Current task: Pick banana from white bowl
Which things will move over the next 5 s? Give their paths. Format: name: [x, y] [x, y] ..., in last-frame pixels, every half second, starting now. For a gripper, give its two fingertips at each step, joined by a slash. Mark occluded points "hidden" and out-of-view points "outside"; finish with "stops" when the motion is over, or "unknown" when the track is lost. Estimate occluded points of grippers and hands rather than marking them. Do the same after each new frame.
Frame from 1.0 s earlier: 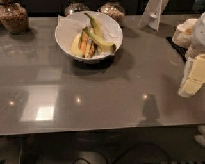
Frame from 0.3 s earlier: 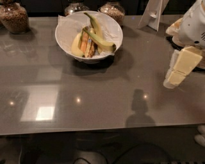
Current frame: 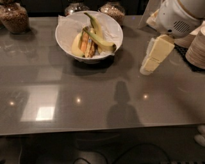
robot gripper with pale yellow fingers: [146, 73]/[143, 70] [114, 57]/[112, 54] [102, 52]/[101, 49] [99, 50]/[97, 47] [91, 45]/[90, 42] [90, 42]/[90, 38] [95, 42]/[95, 35] [99, 46]/[99, 37] [100, 50]/[101, 40] [100, 51]/[101, 42] [99, 49]/[100, 41]

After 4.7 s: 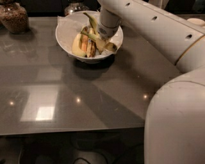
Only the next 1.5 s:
yellow-green banana: [101, 42] [99, 40] [98, 39] [97, 37]
robot gripper with pale yellow fingers: [100, 51]/[102, 43] [98, 48]/[100, 40] [96, 45]/[98, 38] [94, 43]/[96, 37]

